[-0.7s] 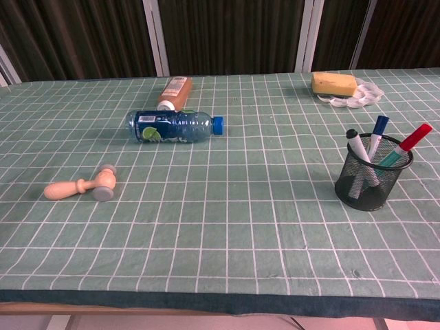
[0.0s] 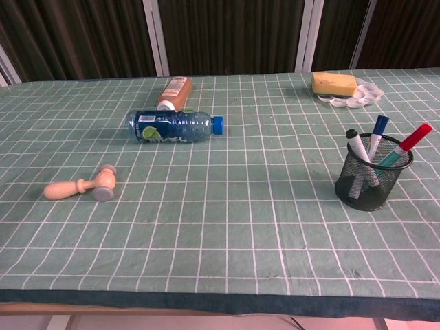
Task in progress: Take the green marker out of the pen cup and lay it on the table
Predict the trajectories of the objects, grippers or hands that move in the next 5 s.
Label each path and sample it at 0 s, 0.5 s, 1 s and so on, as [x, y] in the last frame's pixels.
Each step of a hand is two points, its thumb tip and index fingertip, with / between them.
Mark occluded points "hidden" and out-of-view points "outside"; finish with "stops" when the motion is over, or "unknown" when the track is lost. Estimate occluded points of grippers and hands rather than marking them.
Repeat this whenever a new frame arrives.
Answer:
green marker with red cap: [396, 155] [396, 155] [396, 155] [396, 155] [396, 155] [396, 153] [399, 140] [402, 77] [357, 63] [312, 98] [290, 125]
five-fingered robot hand: outside [439, 113]/[424, 91] [432, 127]/[413, 105] [425, 140]/[405, 122] [423, 138]/[411, 127] [422, 132]/[414, 126] [426, 115]/[420, 109] [438, 47]/[435, 39] [383, 38]/[378, 29] [322, 79]/[317, 71] [308, 107]/[288, 69]

